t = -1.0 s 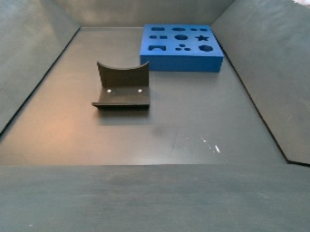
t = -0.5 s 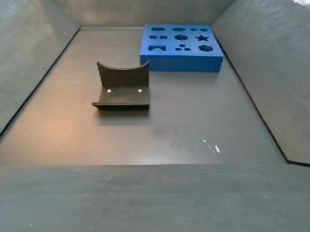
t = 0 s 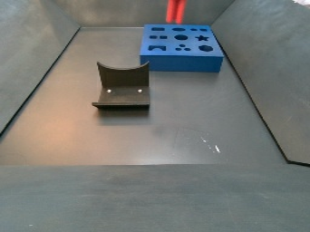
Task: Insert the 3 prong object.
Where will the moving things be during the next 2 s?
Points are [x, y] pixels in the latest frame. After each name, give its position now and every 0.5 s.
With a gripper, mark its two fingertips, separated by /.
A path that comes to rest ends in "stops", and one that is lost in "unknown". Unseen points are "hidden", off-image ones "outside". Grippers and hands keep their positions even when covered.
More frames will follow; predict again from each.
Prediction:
red three-prong peg: [178, 1] [185, 22] [186, 25] [187, 29] [185, 36]
robot gripper: outside [172, 21]/[197, 21] [174, 24]/[198, 23] [175, 29]/[199, 28] [174, 38]/[196, 36]

